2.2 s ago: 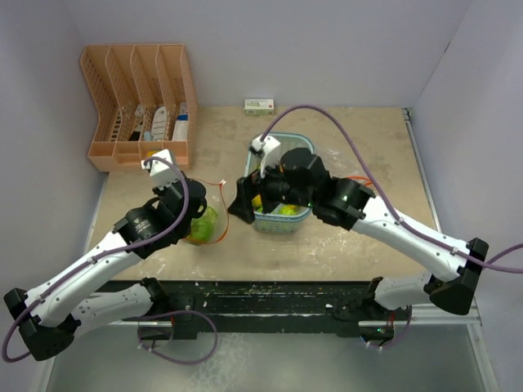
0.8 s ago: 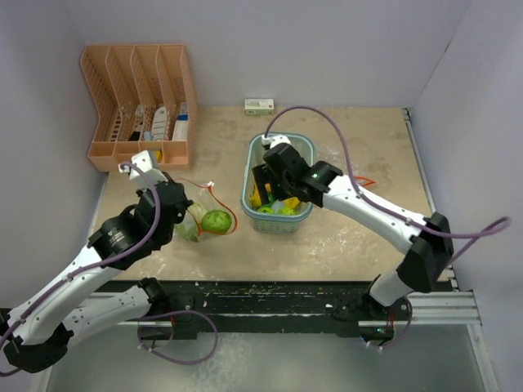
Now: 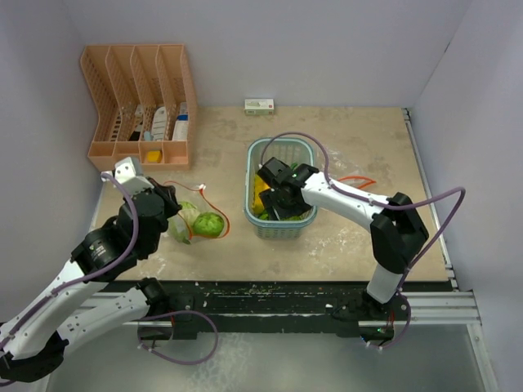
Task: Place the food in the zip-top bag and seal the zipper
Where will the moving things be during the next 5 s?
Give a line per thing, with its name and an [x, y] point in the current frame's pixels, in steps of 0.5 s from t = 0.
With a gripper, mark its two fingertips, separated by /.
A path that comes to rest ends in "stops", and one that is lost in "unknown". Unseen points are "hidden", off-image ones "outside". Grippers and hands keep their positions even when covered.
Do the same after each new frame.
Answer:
clear zip-top bag with orange zipper: [198, 213] [196, 216] [199, 218] [204, 218] [207, 218] [208, 217] [206, 217] [199, 217] [200, 217] [205, 218] [208, 216]
bumpy green custard apple: [267, 216] [268, 217] [257, 210] [244, 201] [223, 204] [207, 202] [198, 201] [193, 202] [195, 202] [202, 202] [208, 202]
round green fruit: [208, 225] [208, 229] [210, 229] [215, 229] [221, 226] [224, 222] [220, 222] [212, 227] [209, 230] stops
pale green cabbage: [184, 221] [184, 224] [186, 226] [190, 228] [193, 229] [194, 230] [191, 230] [184, 230] [194, 230] [213, 228] [222, 227]
robot's left gripper: [171, 186]/[171, 186] [170, 190]/[170, 190] [168, 192]/[168, 192] [177, 191]/[177, 191] [186, 191]/[186, 191] [185, 191]/[185, 191] [186, 191]/[186, 191] [175, 190]/[175, 190] [174, 191]/[174, 191] [176, 201]/[176, 201] [182, 208]/[182, 208]
robot's right gripper: [278, 223]/[297, 214] [281, 227]/[297, 219] [273, 203]/[290, 196] [249, 196]/[263, 186] [212, 215]/[223, 203] [203, 204]/[218, 193] [203, 207]/[227, 190] [225, 219]/[243, 209] [218, 217]/[224, 214] [211, 202]/[211, 202] [221, 195]/[221, 195]

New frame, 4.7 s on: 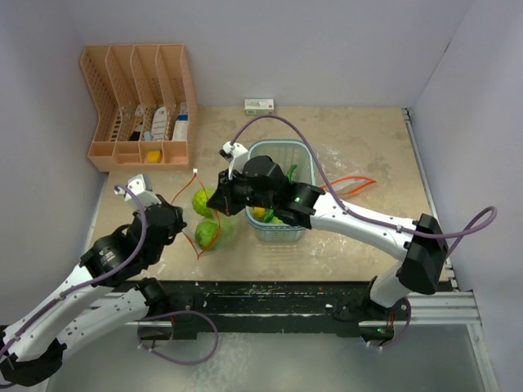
clear zip-top bag with orange zipper: [207, 218] [208, 214] [214, 221] [208, 223] [219, 228] [225, 227] [222, 220] [217, 216] [220, 217] [226, 220] [231, 222]
bumpy green custard apple: [205, 203] [210, 202] [215, 208] [209, 209] [213, 214] [211, 215] [211, 205] [212, 197] [213, 200] [215, 205] [216, 209]
round green fruit: [208, 234] [212, 232] [209, 237] [208, 242] [229, 252] [239, 251] [230, 245] [221, 241] [225, 243] [234, 246] [242, 249]
pale green cabbage: [221, 228] [222, 226] [224, 226] [219, 232] [229, 235] [232, 233] [227, 227] [224, 222] [227, 223] [232, 226] [236, 228]
robot's left gripper: [179, 208]/[179, 208] [187, 206]/[187, 206] [195, 198]/[206, 193] [167, 193]/[195, 186] [133, 192]/[161, 198] [183, 197]/[202, 217] [186, 202]/[203, 229] [190, 204]/[203, 225] [173, 210]/[188, 233] [197, 200]/[208, 222] [198, 188]/[211, 208]
robot's right gripper: [208, 202]/[208, 202] [221, 194]/[221, 194] [213, 202]/[213, 202] [215, 204]/[215, 204] [221, 194]/[221, 194] [220, 186]/[220, 186] [218, 179]/[218, 179] [218, 176]/[218, 176] [220, 175]/[220, 175] [224, 177]/[224, 177] [228, 181]/[228, 181]

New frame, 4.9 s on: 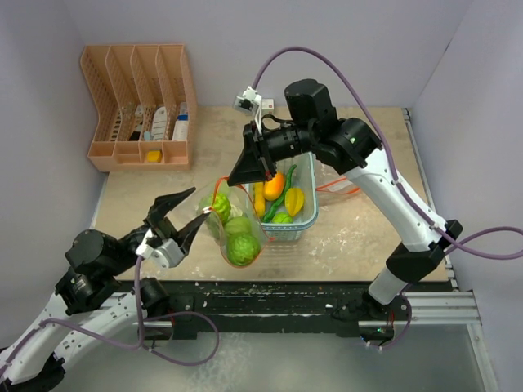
clear zip-top bag with orange zipper: [231, 222] [230, 222] [230, 222] [232, 221] [232, 219] [224, 235] [216, 246] [216, 244] [218, 247] [215, 249] [216, 256]
bumpy green custard apple: [216, 209] [216, 209] [217, 208] [217, 209] [210, 215] [195, 240] [186, 256] [182, 256] [185, 255] [185, 260] [191, 270]
round green fruit: [242, 249] [241, 249] [240, 249] [243, 249] [248, 238] [246, 246] [244, 250] [251, 235] [255, 241] [253, 233] [254, 232]
pale green cabbage: [236, 228] [235, 228] [235, 228] [237, 228] [234, 226] [222, 243] [214, 258] [216, 258] [219, 260] [220, 259] [226, 259]
robot's left gripper: [197, 189]/[210, 209] [210, 190]/[218, 205] [209, 195]/[217, 209] [215, 196]/[220, 205] [207, 194]/[208, 195] [203, 210]/[204, 211] [207, 221]/[207, 222] [208, 223]/[209, 223] [209, 222]/[209, 223] [208, 226]/[208, 227] [208, 227]/[209, 228]
robot's right gripper: [228, 181]/[228, 181] [228, 182]/[228, 182] [228, 182]/[228, 182] [228, 182]/[228, 182] [232, 183]/[232, 183] [243, 193]/[254, 168] [224, 223]/[228, 190] [215, 229]/[219, 195] [204, 238]/[211, 203] [209, 232]/[216, 201] [213, 233]/[213, 233]

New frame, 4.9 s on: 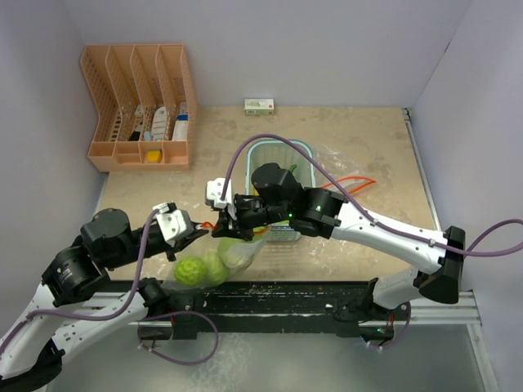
clear zip-top bag with orange zipper: [215, 256] [225, 253] [224, 254] [224, 253] [225, 255] stops
bumpy green custard apple: [190, 270] [203, 268] [201, 269] [202, 268] [203, 269] [204, 271] [204, 272] [203, 272] stops
round green fruit: [253, 233] [261, 230] [260, 230] [261, 230] [261, 233] [261, 236] stops
pale green cabbage: [224, 260] [237, 256] [235, 256] [237, 256] [236, 259] [235, 261] stops
robot's left gripper: [208, 227]/[208, 228] [201, 220]/[206, 232] [207, 216]/[212, 227] [218, 221]/[218, 222] [215, 222]/[215, 222] [222, 232]/[222, 232] [225, 235]/[225, 235] [224, 235]/[224, 235] stops
robot's right gripper: [212, 233]/[212, 233] [220, 225]/[220, 225] [220, 226]/[220, 226] [221, 225]/[221, 225] [220, 224]/[220, 224] [219, 229]/[221, 218] [230, 252]/[225, 235] [216, 237]/[214, 219] [214, 241]/[211, 226] [210, 235]/[209, 230] [211, 231]/[210, 227]

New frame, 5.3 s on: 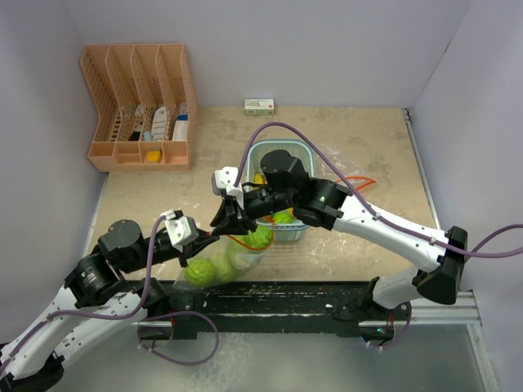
clear zip-top bag with orange zipper: [222, 257] [222, 257] [221, 257] [221, 254] [221, 257] [221, 256] [221, 255] [211, 252] [199, 239] [162, 226] [195, 240]
bumpy green custard apple: [199, 271] [198, 271] [197, 270] [189, 269] [186, 269] [185, 265] [185, 264] [182, 267] [170, 255] [145, 259] [167, 262]
round green fruit: [258, 237] [258, 237] [257, 237] [253, 241] [257, 243] [259, 246] [259, 246] [247, 241] [231, 226] [172, 196] [228, 220]
pale green cabbage: [230, 261] [230, 261] [229, 261] [223, 262] [221, 264] [221, 263] [221, 262] [218, 261] [206, 249] [165, 228] [204, 252]
robot's left gripper: [220, 236]/[220, 236] [219, 235]/[219, 235] [218, 235]/[218, 235] [209, 231]/[209, 231] [212, 232]/[214, 236] [225, 225]/[228, 232] [225, 224]/[225, 224] [193, 222]/[193, 222] [167, 208]/[167, 208] [153, 204]/[153, 204] [171, 202]/[171, 202]
robot's right gripper: [212, 232]/[211, 225] [212, 234]/[210, 228] [211, 230]/[211, 228] [223, 226]/[223, 224] [227, 229]/[227, 228] [228, 229]/[228, 227] [228, 229]/[228, 227] [229, 228]/[229, 226] [246, 217]/[247, 216] [259, 226]/[262, 219] [246, 211]/[262, 194]

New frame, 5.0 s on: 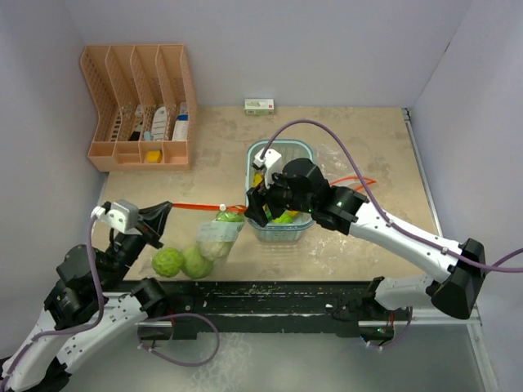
clear zip-top bag with orange zipper: [196, 241] [180, 229] [204, 235] [204, 221] [202, 227] [201, 229] [200, 223] [200, 225] [200, 227] [199, 228] [201, 223]
bumpy green custard apple: [168, 262] [155, 259] [171, 253] [172, 232] [162, 233] [159, 229] [156, 227] [156, 232] [158, 225] [155, 228] [159, 232]
round green fruit: [230, 221] [204, 202] [241, 223] [234, 215] [237, 225] [235, 231] [234, 221] [235, 221] [234, 231] [231, 230] [236, 216]
pale green cabbage: [205, 253] [182, 231] [211, 247] [197, 228] [200, 238] [195, 238] [192, 232] [195, 235] [194, 235] [191, 236] [198, 232]
robot's left gripper: [170, 201]/[170, 201] [172, 208]/[172, 208] [174, 198]/[174, 198] [179, 190]/[179, 190] [174, 187]/[174, 187] [174, 187]/[174, 187] [169, 186]/[169, 186] stops
robot's right gripper: [245, 212]/[261, 195] [254, 206]/[274, 199] [240, 194]/[254, 194] [248, 195]/[257, 194] [255, 219]/[258, 208] [251, 223]/[250, 214] [251, 225]/[251, 225] [263, 226]/[266, 206] [257, 234]/[255, 214] [262, 247]/[257, 224] [257, 232]/[256, 213]

